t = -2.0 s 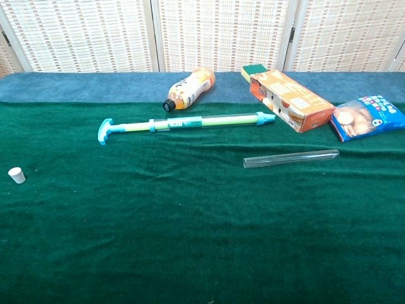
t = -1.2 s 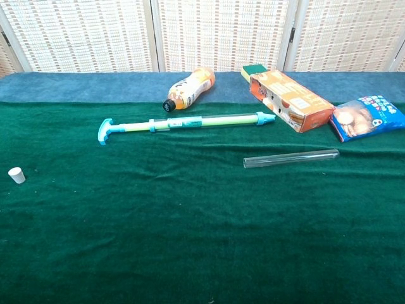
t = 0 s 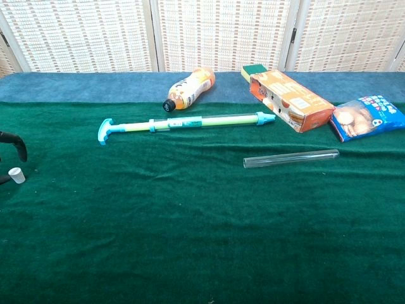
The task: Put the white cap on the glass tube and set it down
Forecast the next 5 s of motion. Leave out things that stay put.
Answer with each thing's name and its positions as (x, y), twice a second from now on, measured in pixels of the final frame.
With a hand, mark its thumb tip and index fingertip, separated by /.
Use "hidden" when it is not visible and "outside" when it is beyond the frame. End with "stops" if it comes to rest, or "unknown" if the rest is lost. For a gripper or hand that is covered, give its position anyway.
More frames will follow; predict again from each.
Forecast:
white cap: (17, 175) (17, 175) (17, 175) (17, 175) (17, 167) (15, 153) (10, 155) (6, 161) (4, 163) (10, 130) (40, 86)
clear glass tube: (291, 159) (291, 159) (291, 159) (291, 159) (291, 159) (291, 159) (291, 159) (291, 159) (291, 159) (275, 155) (229, 142)
left robot hand: (11, 177)/(24, 160) (12, 178)/(23, 163) (13, 177)/(23, 167) (14, 179)/(21, 171) (15, 170)/(21, 162) (13, 156)/(19, 147) (6, 158)/(13, 149) (3, 164)/(10, 155) (1, 166)/(7, 157) (6, 134)/(12, 124) (35, 91)/(42, 79)
right robot hand: outside outside outside outside outside outside (356, 146)/(333, 125) (317, 158)/(301, 145) (299, 164)/(288, 153) (284, 162)/(274, 150) (238, 152)/(232, 141)

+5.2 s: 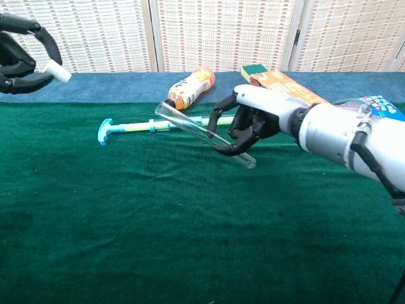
white cap: (58, 72) (77, 67) (88, 75) (93, 80) (96, 85) (98, 88) (96, 89) (112, 109) (134, 133) (166, 167) (169, 176)
clear glass tube: (205, 135) (164, 129) (156, 127) (151, 128) (149, 128) (148, 130) (148, 130) (169, 133) (196, 137) (218, 161) (219, 167)
left robot hand: (52, 76)/(59, 64) (71, 72)/(79, 59) (82, 80)/(90, 67) (87, 85)/(95, 73) (90, 90)/(98, 77) (93, 93)/(101, 80) (91, 95)/(114, 62) (76, 94)/(100, 65) (60, 93)/(79, 75) (55, 92)/(74, 74) (54, 95)/(73, 75)
right robot hand: (214, 147)/(210, 136) (174, 143)/(171, 132) (166, 142)/(163, 131) (161, 143)/(158, 132) (158, 143)/(155, 131) (155, 144)/(153, 133) (155, 144)/(152, 133) (175, 143)/(171, 132) (200, 143)/(196, 132) (223, 166)/(218, 156) (226, 175)/(217, 155)

